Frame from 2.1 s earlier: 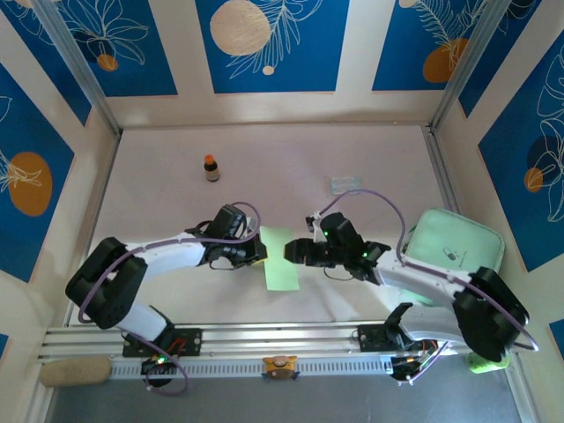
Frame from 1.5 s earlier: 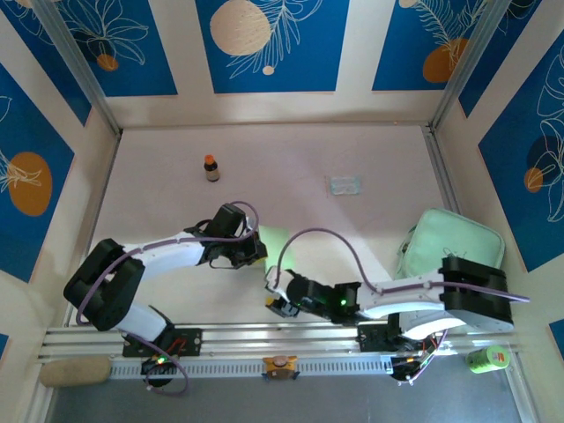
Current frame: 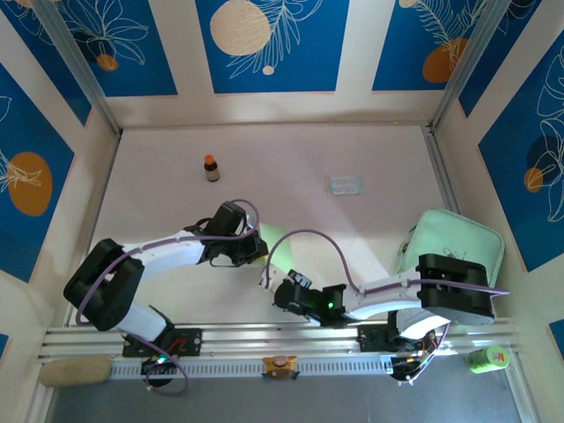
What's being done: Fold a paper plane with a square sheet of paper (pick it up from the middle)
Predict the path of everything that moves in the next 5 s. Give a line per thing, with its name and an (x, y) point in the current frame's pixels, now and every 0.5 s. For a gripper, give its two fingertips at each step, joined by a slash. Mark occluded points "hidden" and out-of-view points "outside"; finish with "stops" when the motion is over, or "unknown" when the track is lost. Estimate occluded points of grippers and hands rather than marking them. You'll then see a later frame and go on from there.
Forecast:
robot's left gripper: (267, 255)/(268, 254) (243, 246)/(260, 238) (256, 236)/(263, 233) (270, 244)/(274, 242) (271, 247)/(275, 246) stops
robot's right gripper: (276, 278)/(276, 277) (278, 274)/(278, 273) (266, 280)/(266, 280) (266, 281)/(266, 281) (273, 278)/(273, 278) (278, 271)/(278, 271) (282, 273)/(282, 273) stops

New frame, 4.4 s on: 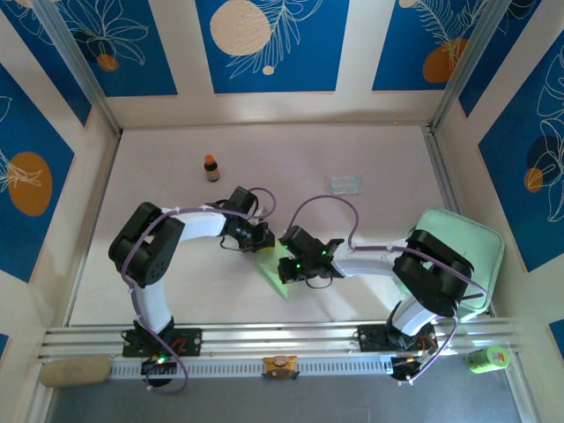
robot's left gripper: (271, 248)/(274, 247) (271, 248)/(274, 247) (264, 235)/(269, 233) (260, 263)/(263, 261) (269, 264)/(269, 264) (269, 268)/(269, 268) (273, 267)/(273, 266) (272, 263)/(272, 263) (270, 271)/(270, 270) stops
robot's right gripper: (283, 273)/(284, 273) (283, 272)/(283, 272) (281, 271)/(281, 271) (282, 270)/(283, 270) (282, 270)/(283, 270) (282, 270)/(283, 270) (282, 270)/(283, 270) (283, 270)/(283, 269) (283, 269)/(283, 269) (283, 270)/(291, 269) (275, 281)/(276, 281)

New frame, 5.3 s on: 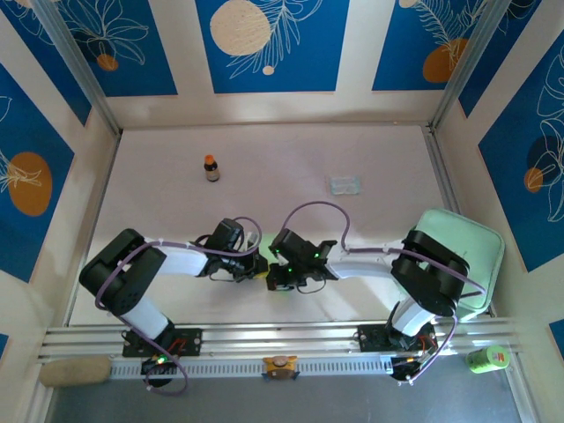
robot's left gripper: (269, 272)/(270, 271) (269, 272)/(270, 272) (269, 272)/(270, 271) (269, 272)/(269, 271) (269, 272)/(269, 271) (267, 271)/(267, 271) (262, 272)/(263, 271) (262, 266)/(263, 266) (265, 270)/(266, 270) (254, 263)/(254, 262) (248, 253)/(249, 252)
robot's right gripper: (271, 285)/(271, 285) (270, 287)/(271, 287) (277, 292)/(278, 292) (267, 282)/(268, 282) (279, 291)/(280, 291) (290, 295)/(291, 295) (272, 277)/(273, 278) (274, 282)/(274, 282) stops

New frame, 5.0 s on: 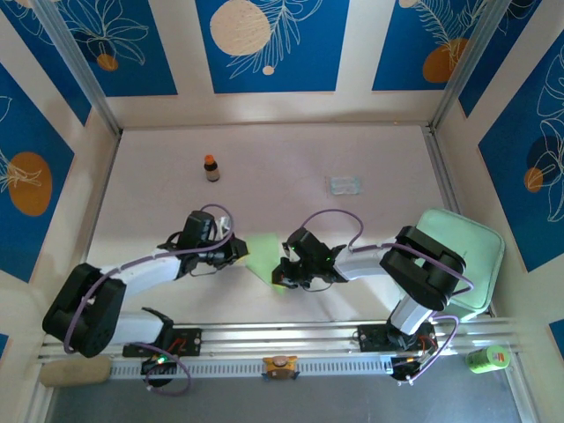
robot's left gripper: (248, 253)/(249, 252) (255, 266)/(256, 266) (256, 266)/(256, 266) (256, 266)/(256, 266) (257, 267)/(257, 267) (257, 267)/(257, 267) (259, 258)/(259, 257) (258, 265)/(259, 265) (251, 260)/(252, 260) (247, 257)/(248, 256) (229, 256)/(237, 253)
robot's right gripper: (274, 282)/(274, 282) (274, 282)/(275, 282) (261, 272)/(261, 272) (273, 283)/(274, 283) (293, 294)/(294, 295) (276, 278)/(277, 278) (280, 285)/(281, 285) (280, 285)/(281, 285) (281, 285)/(281, 285) (289, 274)/(300, 275) (290, 257)/(303, 259)

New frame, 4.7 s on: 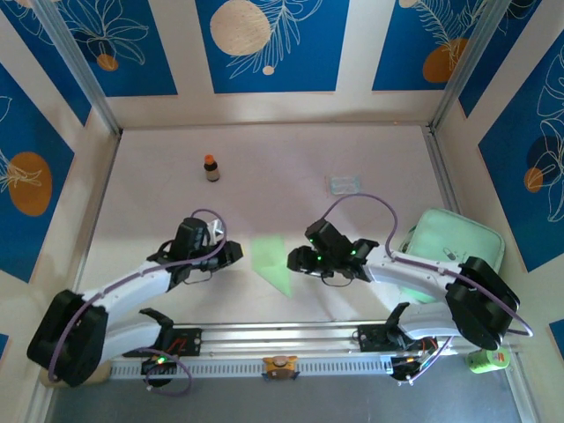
robot's left gripper: (240, 254)/(243, 252) (227, 257)/(237, 253) (225, 258)/(237, 254) (227, 262)/(239, 257) (242, 255)/(254, 248) (251, 254)/(260, 247) (260, 246)/(261, 245) (256, 243)/(257, 242) (260, 244)/(260, 244) (260, 246)/(263, 243) (264, 245)/(266, 243)
robot's right gripper: (292, 263)/(306, 266) (289, 258)/(301, 260) (286, 264)/(293, 267) (286, 264)/(287, 265) (287, 262)/(288, 262) (291, 264)/(291, 264) (291, 264)/(295, 265) (300, 261)/(310, 264) (304, 263)/(316, 264) (294, 271)/(307, 267) (292, 284)/(301, 275)

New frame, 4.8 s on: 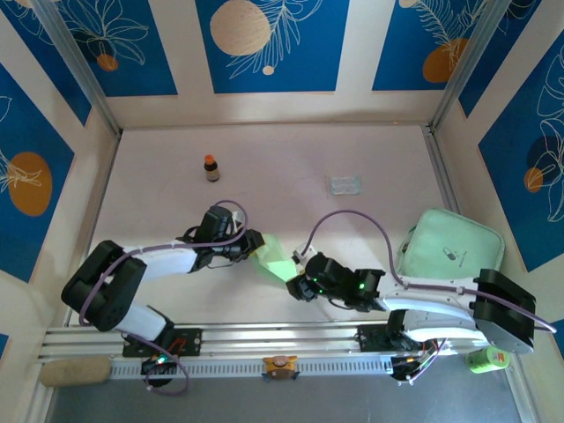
light green sheet of paper: (276, 260) (275, 260) (274, 259) (273, 259) (274, 259) (274, 258) (272, 259) (267, 262) (263, 262) stops
robot's left gripper: (262, 247)/(265, 243) (265, 245)/(266, 243) (265, 245)/(267, 243) (265, 245)/(266, 244) (265, 245)/(266, 244) (264, 246)/(266, 245) (264, 247)/(267, 244) (255, 249)/(266, 240) (246, 249)/(260, 239) stops
robot's right gripper: (291, 281)/(302, 272) (289, 285)/(298, 274) (286, 281)/(293, 271) (286, 279)/(291, 272) (287, 278)/(292, 272) (287, 276)/(293, 270) (287, 274)/(290, 272) (285, 276)/(285, 275) (277, 278)/(280, 276) (276, 278)/(278, 277) (272, 278)/(273, 277)

